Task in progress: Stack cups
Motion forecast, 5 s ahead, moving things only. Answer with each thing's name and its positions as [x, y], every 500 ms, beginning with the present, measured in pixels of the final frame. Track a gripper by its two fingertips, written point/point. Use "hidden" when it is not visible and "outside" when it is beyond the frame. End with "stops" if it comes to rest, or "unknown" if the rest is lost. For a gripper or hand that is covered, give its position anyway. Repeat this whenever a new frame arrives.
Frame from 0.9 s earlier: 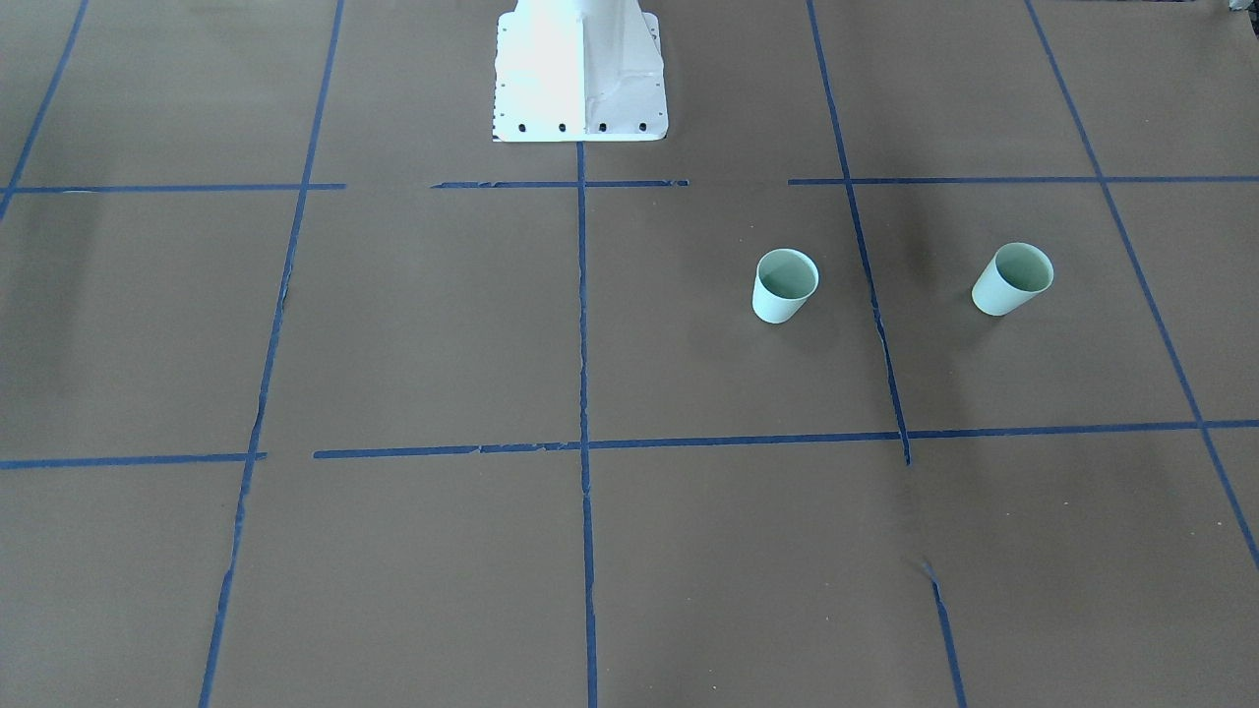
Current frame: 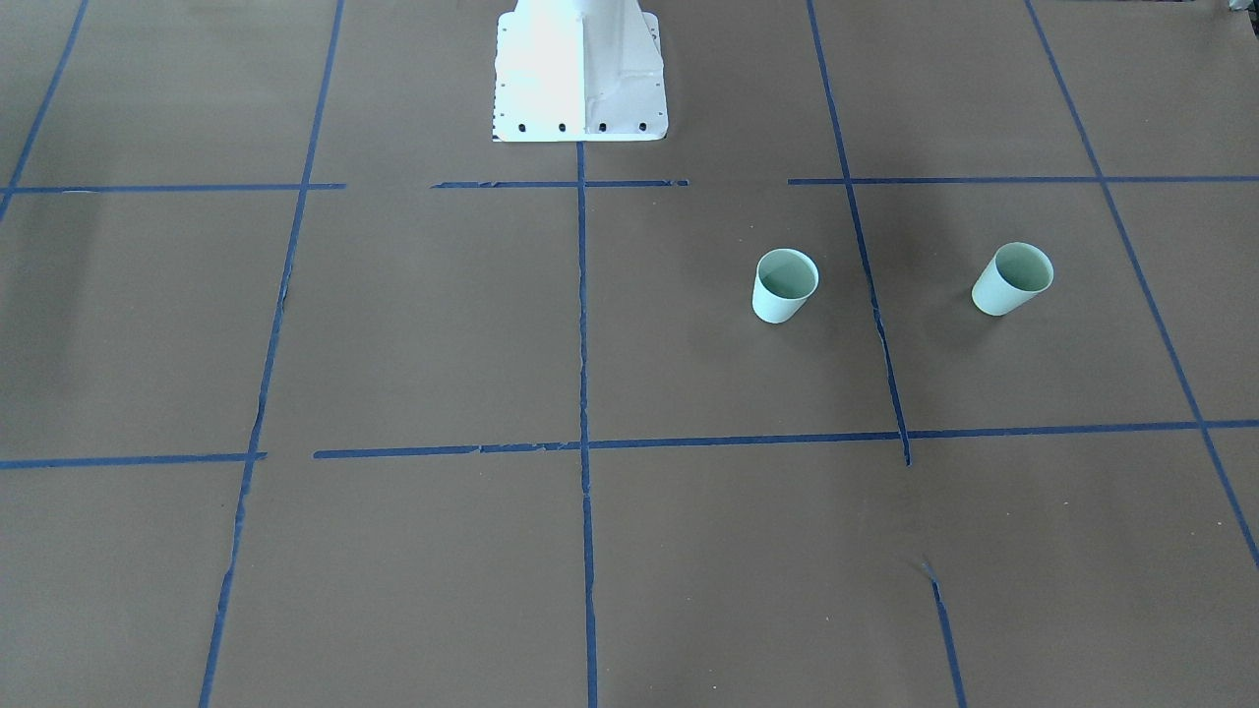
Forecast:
mint green cup: [1011, 279] [1011, 279] [1011, 279] [1011, 279] [1011, 279] [1011, 279] [1013, 279] [1014, 258] [1015, 231] [923, 232] [851, 239]
robot's left gripper: outside outside [1200, 258]/[1135, 254] [1122, 263]/[1062, 262] [1093, 269]/[1034, 267] [1067, 273]/[1011, 272] [1043, 285]/[1024, 285] [1035, 264]/[1033, 264] [1041, 230]/[1039, 230] [941, 224]/[939, 224] [866, 246]/[863, 247]

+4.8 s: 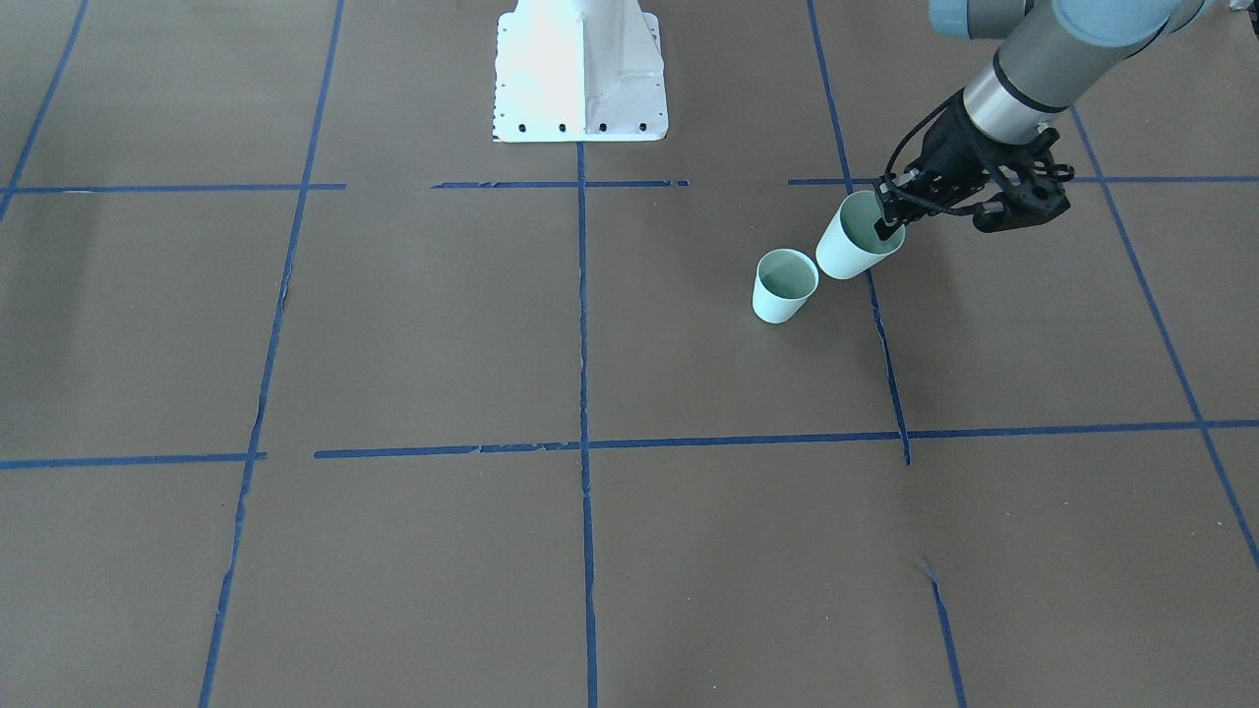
mint green cup: [860, 234] [836, 248] [813, 260] [805, 266] [796, 272] stops
robot's left gripper: [883, 232]/[881, 233] [849, 258]/[846, 258] [837, 257]/[835, 257] [828, 251]/[825, 252] [838, 248]/[816, 252] [879, 244]/[816, 250] [1044, 303]/[968, 301] outside/[1221, 352] outside outside outside

